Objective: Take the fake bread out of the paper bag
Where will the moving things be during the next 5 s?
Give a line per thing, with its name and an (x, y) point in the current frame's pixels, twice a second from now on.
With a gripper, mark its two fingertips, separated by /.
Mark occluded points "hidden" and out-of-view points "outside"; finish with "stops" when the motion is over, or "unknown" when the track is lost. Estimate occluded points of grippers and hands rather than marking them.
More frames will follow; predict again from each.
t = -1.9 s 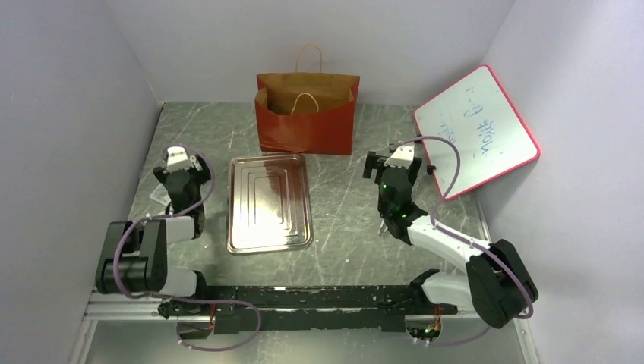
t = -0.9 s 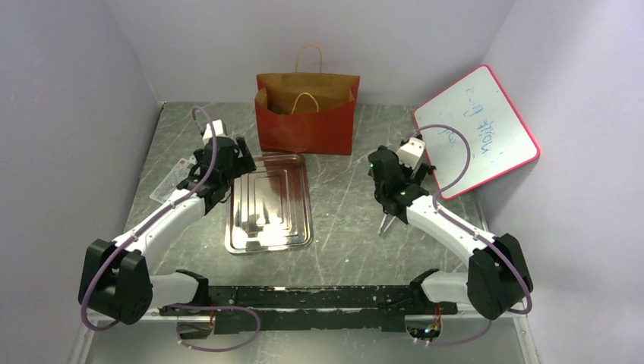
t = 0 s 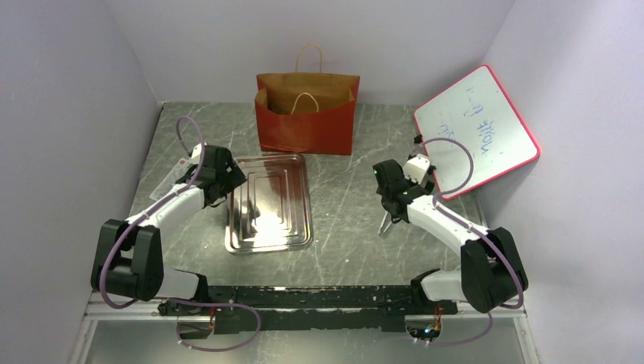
metal tray: (269, 203) (269, 202) (281, 200) (308, 202) (327, 207) stops
robot's left gripper: (217, 193)/(239, 179) (221, 201)/(237, 190) (236, 193)/(237, 193) (271, 190)/(272, 190) (294, 189)/(296, 188) (272, 153)/(289, 146) (246, 54)/(267, 55) (258, 62)/(275, 72) (259, 66)/(274, 79) (266, 64)/(280, 78) (278, 69)/(288, 80)
robot's right gripper: (392, 187)/(418, 199) (364, 171)/(393, 180) (351, 176)/(380, 182) (354, 172)/(383, 180) (357, 168)/(386, 177) (357, 166)/(386, 175) (351, 151)/(381, 161) (345, 140)/(375, 150) (340, 139)/(370, 148) (337, 138)/(367, 146) (333, 137)/(363, 143)

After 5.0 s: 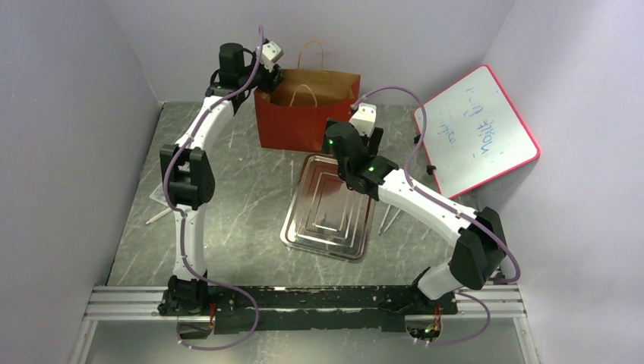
red paper bag: (307, 111) (308, 111) (306, 116) (308, 121) (310, 125) (312, 129) (312, 133) (308, 137) (296, 140) (288, 140) (284, 133)
fake croissant: hidden hidden hidden hidden (339, 116) (339, 118) (337, 121) (329, 122) (314, 120) (309, 121) (305, 118)
long fake baguette: hidden hidden hidden hidden (316, 138) (316, 141) (317, 143) (312, 143) (300, 143) (295, 144) (290, 143)
robot's left gripper: (279, 70)/(288, 79) (282, 75)/(283, 75) (275, 86)/(275, 86) (287, 99)/(287, 100) (281, 107)/(281, 107) (280, 110)/(280, 110) (278, 113)/(278, 113) (271, 115)/(272, 115) (258, 119)/(259, 120) (263, 118)/(268, 122) (249, 106)/(271, 122)
robot's right gripper: (333, 137)/(363, 143) (333, 136)/(364, 142) (335, 134)/(366, 142) (347, 128)/(376, 144) (349, 119)/(375, 139) (344, 138)/(368, 157) (342, 139)/(364, 159) (353, 153)/(353, 153) (335, 149)/(335, 149) (320, 145)/(320, 145) (310, 137)/(310, 137)

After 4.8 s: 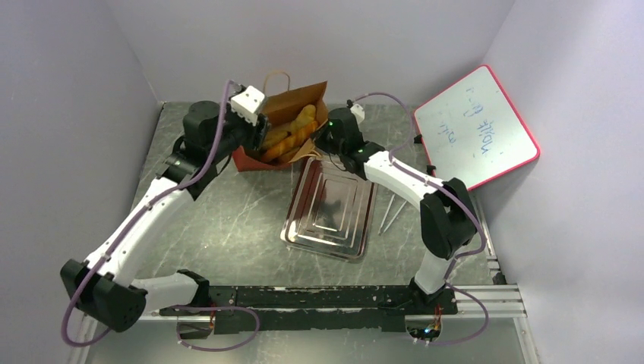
fake croissant: (305, 117) (306, 120) (308, 126) (308, 127) (307, 125) (309, 123) (310, 126) (308, 129) stops
robot's left gripper: (257, 115)/(271, 125) (253, 115)/(278, 133) (253, 102)/(279, 121) (264, 111)/(286, 132) (280, 125)/(284, 130) (279, 130)/(279, 130) (272, 128)/(273, 128) stops
robot's right gripper: (311, 136)/(311, 136) (309, 143)/(309, 143) (311, 147)/(311, 147) (312, 147)/(312, 147) (313, 147)/(313, 147) (318, 150)/(322, 152) (332, 151)/(353, 161) (371, 167)/(390, 181) (381, 182)/(401, 197) (383, 195)/(406, 210) (387, 201)/(403, 213)

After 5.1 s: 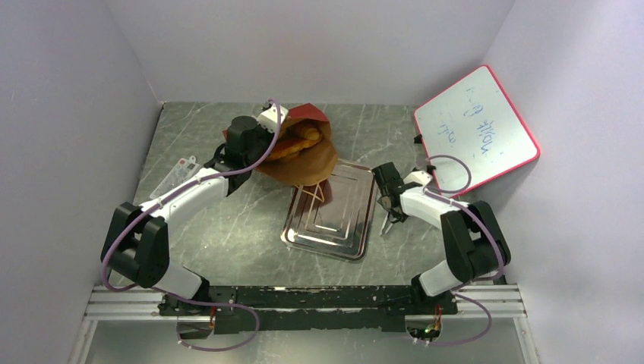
metal tongs: (397, 201) (386, 200) (384, 201) (381, 201) (373, 190) (362, 180) (340, 181) (322, 182) (316, 191) (309, 200) (298, 210)
robot's left gripper: (268, 129)/(269, 130) (268, 129)/(268, 129) (267, 129)/(268, 129) (267, 129)/(267, 129) (270, 129)/(270, 129) (273, 128)/(273, 128) (279, 127)/(279, 127) stops
robot's right gripper: (390, 204)/(402, 213) (381, 204)/(392, 211) (376, 205)/(385, 209) (376, 207)/(385, 211) (372, 189)/(381, 195) (359, 185)/(368, 190) (335, 184)/(345, 190) (319, 186)/(329, 191) (312, 190)/(319, 194) (305, 181)/(317, 190) (297, 190)/(315, 198)

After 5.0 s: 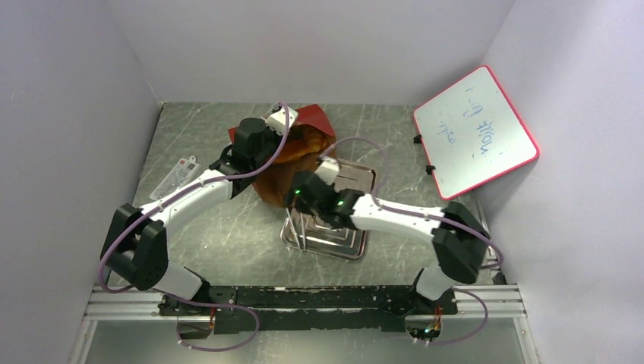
metal tongs: (297, 211) (296, 212) (297, 212) (299, 210) (305, 206) (323, 196) (324, 186) (322, 181) (321, 181) (321, 180) (322, 175)
red-framed whiteboard: (475, 133) (465, 139) (444, 151) (439, 154) stops
robot's right gripper: (286, 197)/(307, 203) (291, 223)/(315, 221) (291, 225)/(314, 222) (296, 225)/(310, 223) (299, 218)/(306, 218) (319, 210)/(326, 212) (320, 199)/(324, 204) (316, 190)/(319, 197) (316, 193)/(318, 200) (318, 191)/(319, 198) (317, 185)/(318, 192)

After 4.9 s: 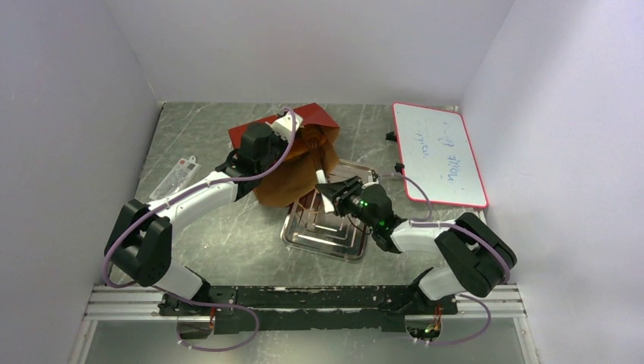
red paper bag: (285, 152) (285, 151) (285, 151) (283, 148) (280, 143) (275, 137) (269, 130) (263, 129) (262, 132) stops
metal tongs: (322, 176) (321, 172) (320, 169) (322, 170) (321, 179) (324, 196) (331, 209) (338, 216) (339, 219) (344, 217) (348, 221)
fake croissant: (313, 138) (313, 137) (313, 137) (313, 135) (311, 139) (309, 148) (311, 157) (324, 169) (328, 179) (333, 177) (336, 180)
long fake baguette: (296, 150) (295, 149) (294, 149) hidden hidden hidden hidden (272, 142) (275, 130) stops
robot's left gripper: (282, 136)/(282, 136) (283, 137)/(283, 137) (283, 140)/(283, 140) (284, 139)/(284, 139) (285, 131)/(285, 131) (282, 132)/(282, 132) (262, 127)/(262, 127) (251, 125)/(252, 125) (256, 125)/(256, 125) (261, 128)/(261, 128) (262, 129)/(262, 129)
robot's right gripper: (317, 186)/(319, 193) (316, 181)/(317, 189) (316, 180)/(317, 184) (317, 179)/(318, 184) (317, 190)/(319, 194) (318, 214)/(322, 216) (328, 224)/(332, 226) (336, 230)/(340, 233) (338, 234)/(342, 238) (342, 228)/(345, 233) (346, 232)/(349, 237)

